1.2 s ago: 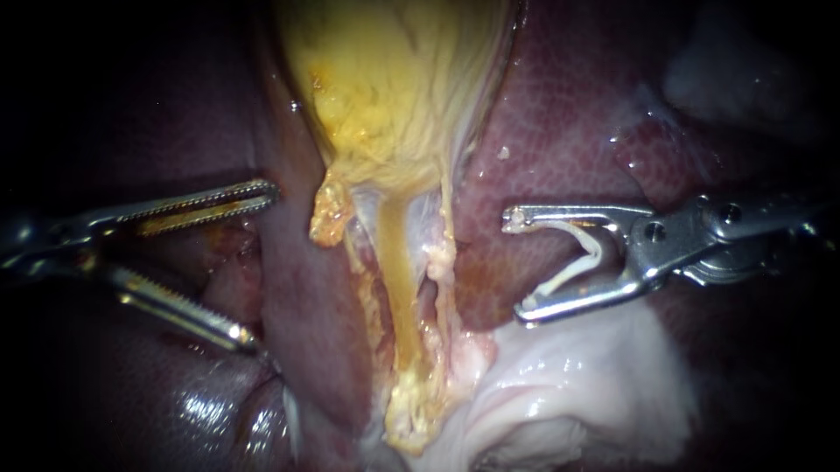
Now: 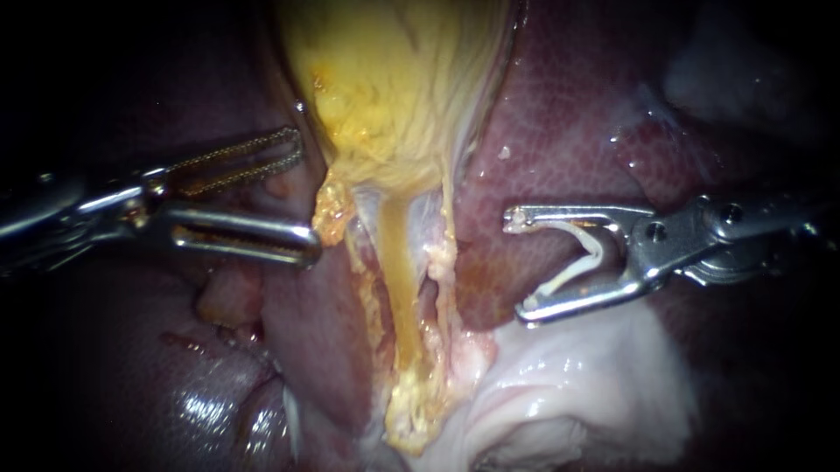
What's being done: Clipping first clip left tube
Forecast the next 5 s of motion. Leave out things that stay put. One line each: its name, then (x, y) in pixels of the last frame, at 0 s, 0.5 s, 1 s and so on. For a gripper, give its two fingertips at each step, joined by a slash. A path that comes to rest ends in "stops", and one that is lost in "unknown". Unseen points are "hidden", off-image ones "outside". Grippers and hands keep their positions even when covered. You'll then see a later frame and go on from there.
white surgical clip: (572, 257) (574, 257) (574, 257) (574, 258) (561, 262) (518, 287) (463, 317) (430, 327) (409, 343) (399, 353) (389, 363)
yellow gallbladder with ducts: (394, 115) (396, 115) (400, 115) (397, 114) (383, 108) stops
left gripper: (298, 138)/(318, 246) (325, 161)/(350, 249) (366, 203)/(373, 211) (348, 197)/(354, 206) (296, 168)/(303, 176) (283, 174)/(290, 183) (280, 179)/(287, 187) (278, 186)/(285, 195) (280, 184)/(286, 193) (286, 178)/(293, 186) (293, 171)/(299, 180)
right gripper: (505, 219)/(517, 315) (505, 219)/(518, 315) (505, 219)/(518, 315) (505, 220)/(517, 316) (496, 223)/(506, 317) (459, 249)/(467, 338) (413, 285)/(417, 365) (388, 294)/(387, 372) (373, 309)/(368, 386) (357, 325)/(360, 395) (341, 342)/(352, 403)

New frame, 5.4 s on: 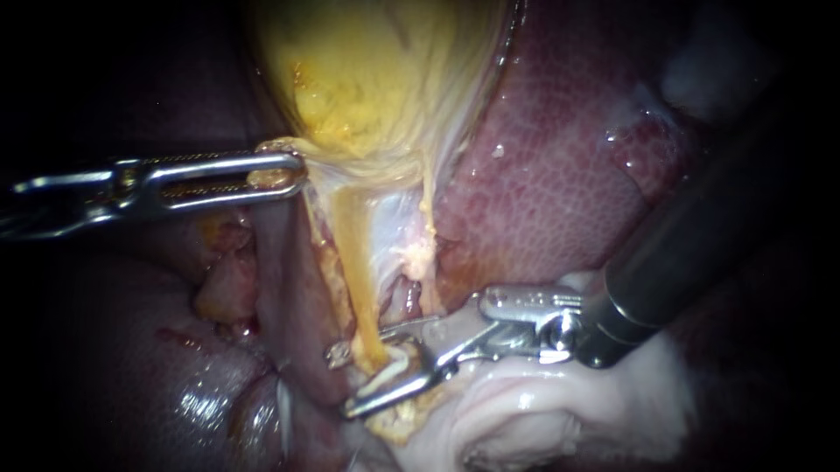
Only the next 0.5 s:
right gripper: (328, 355)/(345, 410) (336, 355)/(341, 382)

